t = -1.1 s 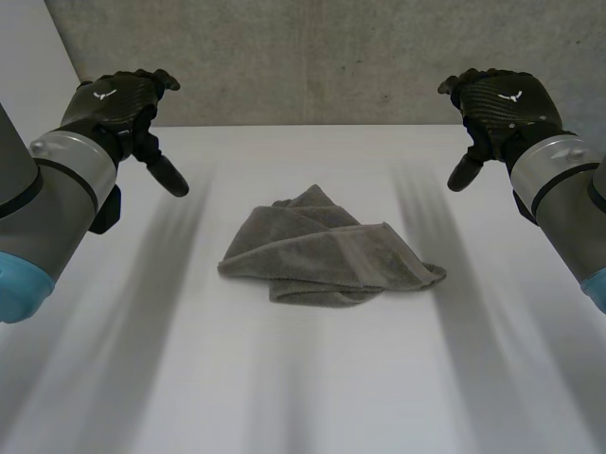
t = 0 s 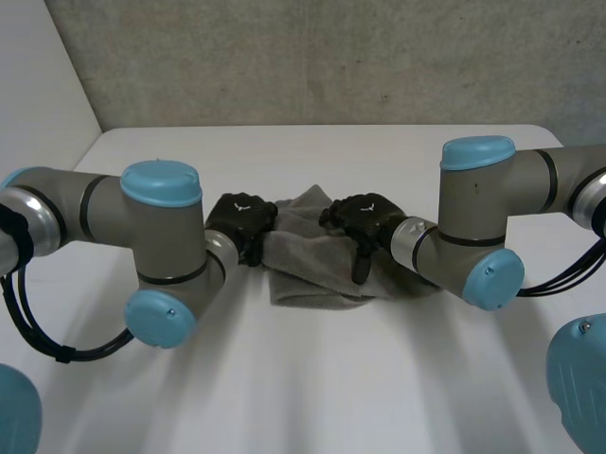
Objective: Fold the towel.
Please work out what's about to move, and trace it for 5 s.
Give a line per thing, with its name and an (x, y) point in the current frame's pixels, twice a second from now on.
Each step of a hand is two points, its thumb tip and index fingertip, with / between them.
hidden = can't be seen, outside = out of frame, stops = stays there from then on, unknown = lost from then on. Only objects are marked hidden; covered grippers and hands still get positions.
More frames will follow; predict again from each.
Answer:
gray towel: (334, 256) (331, 189) (328, 121) (336, 165) (345, 237) (351, 253) (355, 255) (359, 257) (329, 219) (298, 182) (294, 188)
left hand: (256, 260)/(274, 216) outside outside outside (257, 288)/(286, 209) (249, 287)/(274, 220) (240, 285)/(259, 235) (231, 284)/(243, 249) (199, 186)/(209, 155) (166, 89)/(175, 61) (156, 102)/(166, 70)
right hand: (359, 280)/(321, 223) outside outside outside (464, 250)/(454, 223) (469, 254)/(460, 227) (474, 259)/(467, 232) (480, 264)/(473, 236) (470, 189)/(458, 157) (460, 113)/(442, 78) (454, 123)/(430, 82)

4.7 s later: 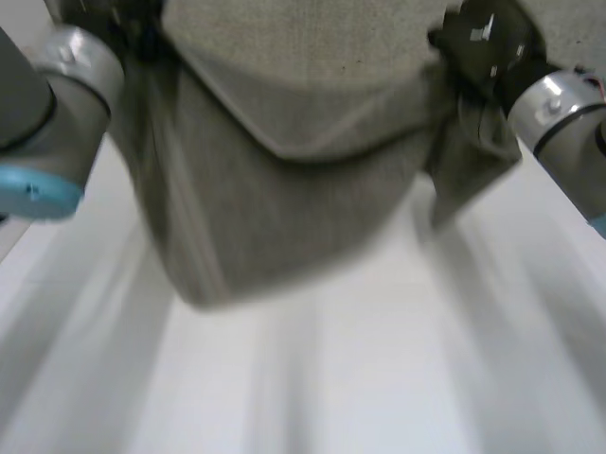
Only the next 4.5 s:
gray towel: (286, 166) (299, 202) (312, 237) (322, 265) (322, 265) (326, 273) (317, 223) (300, 184) (309, 217) (295, 96)
left hand: (153, 50)/(161, 24) (158, 136)/(169, 101) (164, 222)/(178, 178) (167, 289)/(183, 239) (167, 292)/(184, 241) (165, 291)/(181, 239) (114, 202)/(127, 155) (79, 132)/(98, 90) (164, 112)/(178, 74) (144, 112)/(153, 66)
right hand: (456, 83)/(436, 46) (453, 149)/(427, 106) (449, 216)/(418, 167) (438, 281)/(405, 234) (433, 301)/(412, 273) (443, 302)/(423, 284) (536, 165)/(516, 144) (604, 91)/(589, 62) (450, 107)/(429, 76) (457, 95)/(429, 47)

